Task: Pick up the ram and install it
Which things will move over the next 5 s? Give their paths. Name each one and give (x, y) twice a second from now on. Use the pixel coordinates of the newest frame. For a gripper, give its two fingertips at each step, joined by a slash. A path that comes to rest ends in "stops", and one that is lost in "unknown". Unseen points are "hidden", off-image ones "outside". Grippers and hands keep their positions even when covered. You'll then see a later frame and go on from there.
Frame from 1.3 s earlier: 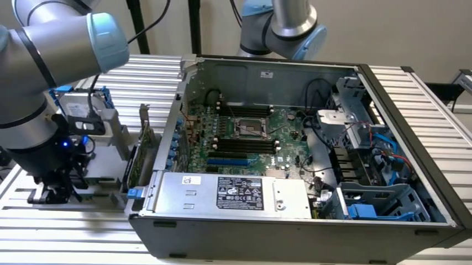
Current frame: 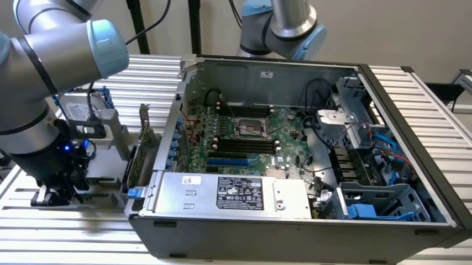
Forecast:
green RAM stick: (77, 193) (77, 193) (77, 193) (77, 193) (77, 192) (77, 192) (77, 192) (76, 191) (74, 190) (72, 189) (68, 185)
gripper: (83, 190)/(77, 203) (82, 190)/(77, 203) (82, 191)/(77, 203) (81, 193)/(78, 201) (80, 194)/(78, 199) (80, 196)/(79, 198) (80, 196)/(79, 198) (80, 196)/(79, 197) (79, 195)/(78, 197) (77, 193)/(76, 195) (74, 189)/(73, 190)

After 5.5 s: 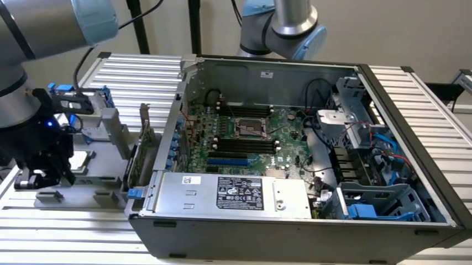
green RAM stick: (63, 180) (59, 173) (57, 165) (56, 156) (59, 147) (63, 137) (71, 129) (84, 124) (95, 121) (109, 120) (122, 119)
gripper: (69, 182)/(68, 184) (64, 175)/(63, 177) (61, 167)/(60, 168) (61, 157)/(60, 159) (64, 148)/(63, 150) (69, 138)/(69, 139) (80, 130)/(79, 132) (92, 125)/(91, 127) (105, 122)/(104, 124) (118, 120)/(117, 122) (131, 119)/(130, 121)

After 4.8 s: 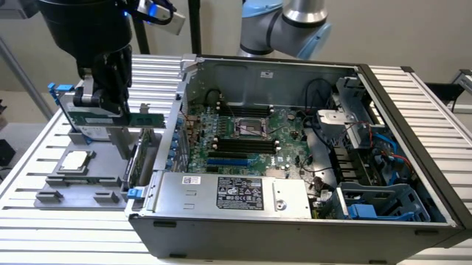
green RAM stick: (117, 119) (131, 119) (145, 118) (160, 118) (176, 117) (191, 116) (205, 115) (219, 113) (225, 109) (228, 105) (232, 100)
gripper: (126, 120)/(125, 122) (139, 119)/(139, 121) (153, 119)/(153, 120) (168, 118)/(168, 120) (184, 118)/(183, 120) (199, 117)/(199, 119) (214, 116)/(214, 118) (225, 114)/(225, 116) (231, 110)/(231, 112) (234, 105)/(234, 107) (236, 101)/(236, 103)

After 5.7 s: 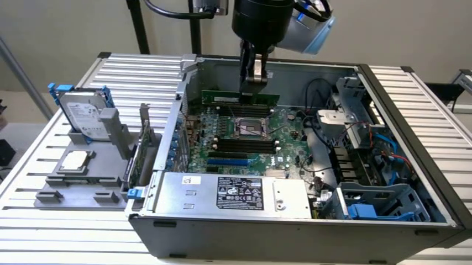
green RAM stick: (240, 98) (250, 98) (256, 98) (256, 98) (256, 99) (255, 100) (253, 100) (252, 101) (251, 102) (250, 103) (248, 105)
gripper: (246, 99)/(246, 100) (254, 98)/(254, 100) (259, 98)/(259, 100) (259, 99)/(259, 100) (259, 99)/(259, 100) (259, 99)/(259, 100) (259, 99)/(259, 100) (257, 101)/(257, 103) (254, 102)/(254, 103) (253, 103)/(253, 105) (251, 106)/(252, 107)

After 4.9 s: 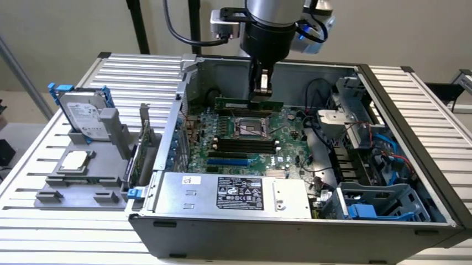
green RAM stick: (249, 105) (248, 107) (247, 108) (247, 110) (247, 114) (247, 117) (248, 120) (248, 124) (248, 127) (247, 131) (247, 135)
gripper: (252, 105)/(252, 106) (251, 107)/(251, 108) (250, 109)/(250, 110) (249, 111)/(249, 112) (249, 114)/(249, 115) (249, 117)/(250, 119) (251, 120)/(251, 121) (251, 124)/(251, 125) (251, 127)/(251, 129) (251, 131)/(251, 132) (250, 134)/(250, 135)

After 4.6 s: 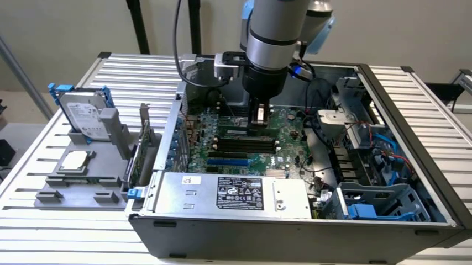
green RAM stick: (247, 132) (247, 135) (247, 137) (247, 139) (247, 140) stops
gripper: (250, 132)/(251, 133) (250, 135)/(250, 136) (250, 137)/(250, 139) (250, 140)/(250, 141) stops

